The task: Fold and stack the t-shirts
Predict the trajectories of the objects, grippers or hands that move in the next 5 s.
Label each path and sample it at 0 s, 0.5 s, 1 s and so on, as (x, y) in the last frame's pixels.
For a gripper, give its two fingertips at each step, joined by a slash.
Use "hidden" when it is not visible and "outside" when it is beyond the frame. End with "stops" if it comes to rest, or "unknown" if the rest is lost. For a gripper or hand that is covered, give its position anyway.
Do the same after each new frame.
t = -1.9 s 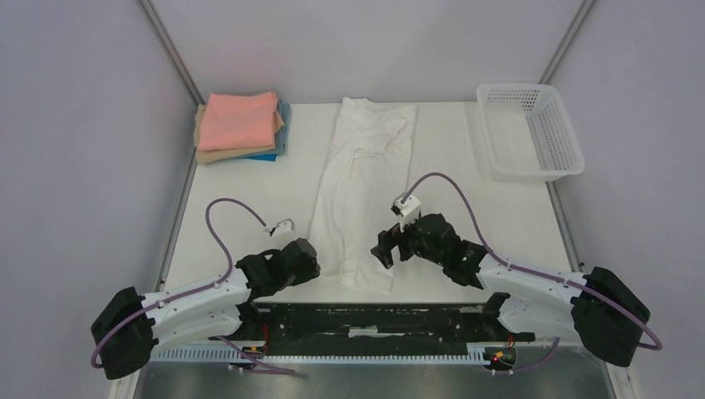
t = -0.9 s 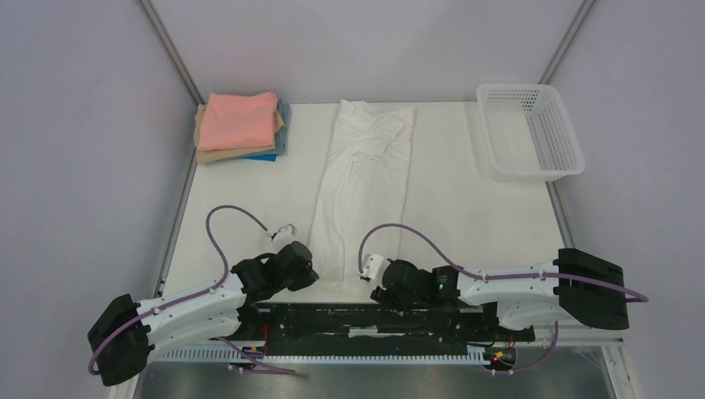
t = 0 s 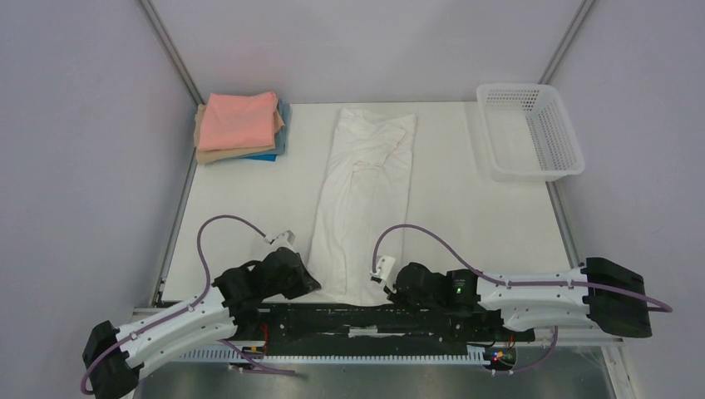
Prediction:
white t-shirt: (362, 207) (368, 185) (367, 176) (367, 174) (368, 171) (368, 169) (368, 169) (369, 170) (366, 176) (363, 182) (363, 190)
robot's left gripper: (318, 285)/(318, 285) (329, 231)/(329, 231) (337, 183)/(337, 183) (341, 166)/(341, 166) (330, 163)/(351, 156) (302, 214)/(324, 206) (311, 213)/(318, 209) (323, 217)/(323, 217) (324, 235)/(324, 235) stops
robot's right gripper: (394, 300)/(394, 299) (392, 248)/(393, 247) (403, 203)/(403, 202) (406, 184)/(406, 184) (395, 176)/(423, 169) (401, 219)/(427, 215) (399, 227)/(422, 223) (399, 233)/(422, 230) (397, 239)/(418, 235) (397, 236)/(410, 233) (402, 239)/(403, 239)

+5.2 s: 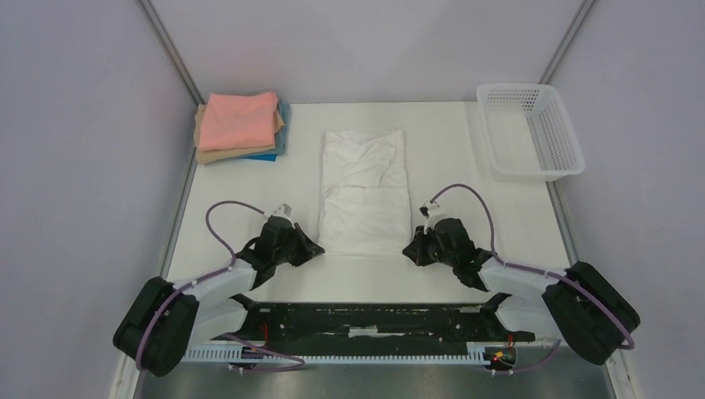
white t-shirt: (363, 194) (363, 205) (364, 193) (364, 182) (365, 174) (366, 170) (366, 170) (370, 169) (365, 167) (328, 142) (295, 107)
robot's left gripper: (322, 250)/(322, 250) (319, 248)/(319, 248) (316, 202)/(316, 202) (315, 159)/(315, 159) (323, 142)/(323, 142) (314, 144)/(333, 135) (318, 170)/(335, 163) (338, 172)/(342, 170) (330, 165)/(330, 165) (303, 127)/(303, 127) (283, 87)/(283, 87)
robot's right gripper: (403, 251)/(404, 251) (403, 255)/(403, 255) (407, 204)/(407, 204) (406, 162)/(406, 162) (403, 146)/(404, 146) (397, 130)/(420, 130) (387, 150)/(406, 148) (391, 171)/(409, 170) (413, 196)/(436, 190) (423, 194)/(449, 190) (427, 195)/(455, 193)

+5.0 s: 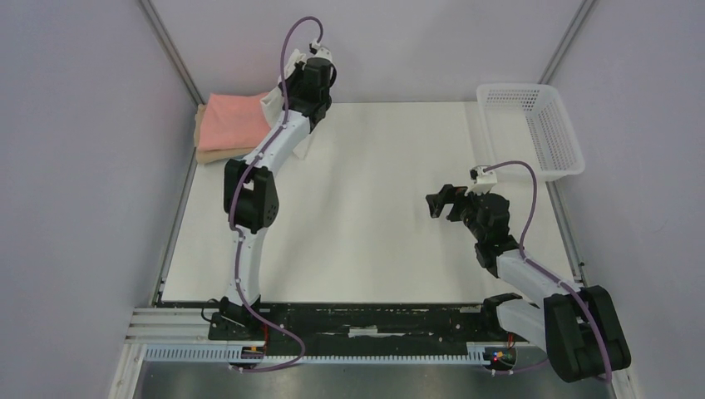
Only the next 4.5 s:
white t-shirt: (293, 104) (270, 85) (258, 81) (253, 91) (248, 103) (243, 115) (230, 113) stops
robot's left gripper: (282, 85)/(282, 85) (253, 67)/(253, 67) (240, 62)/(240, 62) (239, 58)/(239, 58) (238, 80)/(238, 80) (205, 109)/(205, 109) (191, 109)/(207, 106) (201, 113)/(223, 104) (294, 175)/(317, 170) (288, 214)/(311, 211)
robot's right gripper: (428, 195)/(455, 194) (429, 198)/(456, 198) (429, 199)/(456, 199) (428, 200)/(456, 200) (428, 200)/(456, 200) (427, 200)/(455, 200) (427, 200)/(455, 200) (429, 196)/(458, 197) (439, 215)/(468, 216) (443, 218)/(471, 219)

